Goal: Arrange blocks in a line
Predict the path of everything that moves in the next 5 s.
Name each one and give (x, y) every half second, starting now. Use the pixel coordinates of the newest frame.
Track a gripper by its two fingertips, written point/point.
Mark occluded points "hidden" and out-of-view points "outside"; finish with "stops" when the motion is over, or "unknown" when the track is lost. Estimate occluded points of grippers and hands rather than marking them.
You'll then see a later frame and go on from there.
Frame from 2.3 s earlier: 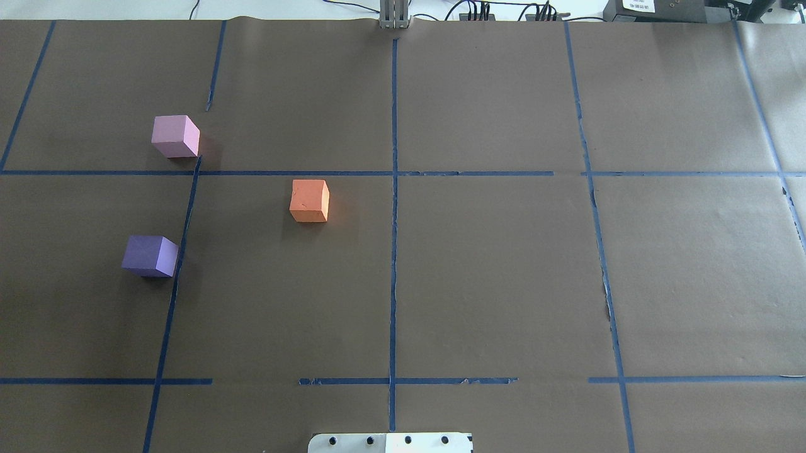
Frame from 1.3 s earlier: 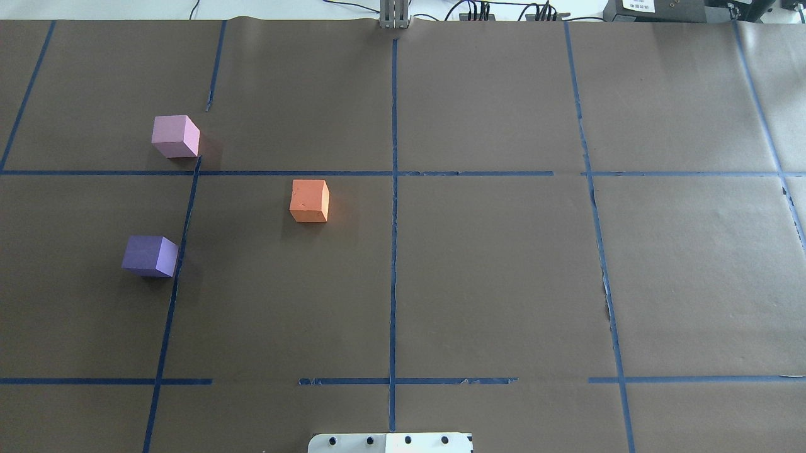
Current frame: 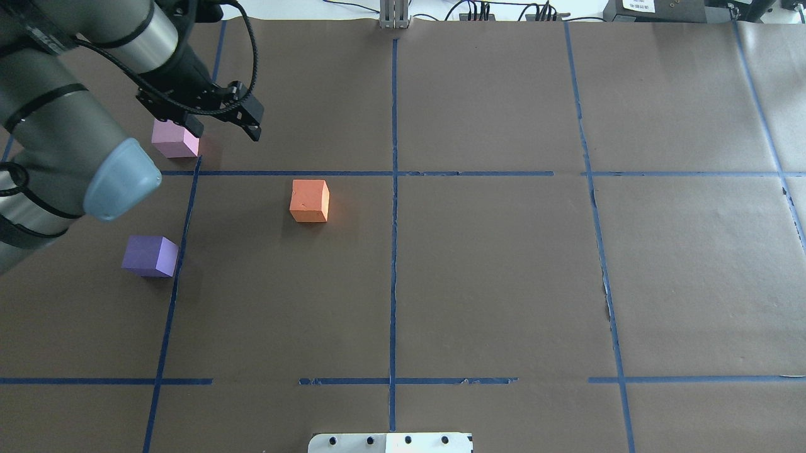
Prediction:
orange block: (310, 200) (310, 200) (310, 200) (310, 200) (310, 200) (305, 193) (295, 186) (238, 184) (195, 185) (172, 184) (165, 186)
black robot gripper: (198, 133)/(256, 137) (250, 177)/(307, 180) (269, 195)/(322, 196) (276, 197)/(328, 196) (281, 198)/(331, 196) (279, 191)/(324, 191) (273, 183)/(313, 186) (215, 179)/(257, 185) (171, 180)/(211, 188) (149, 179)/(187, 187) (143, 181)/(180, 189)

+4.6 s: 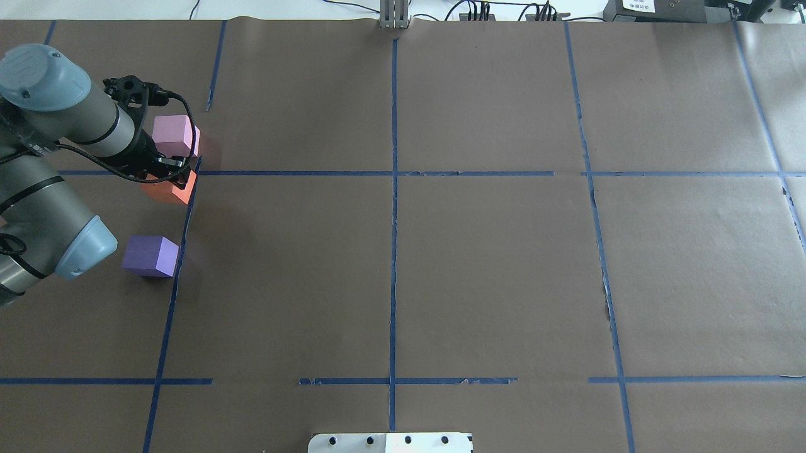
black robot gripper: (146, 179)/(184, 187) (142, 181)/(180, 189) (138, 183)/(176, 191) (137, 185)/(176, 193) (136, 187)/(176, 195) (132, 187)/(180, 190) (105, 162)/(159, 164) (0, 118)/(53, 123) outside outside outside

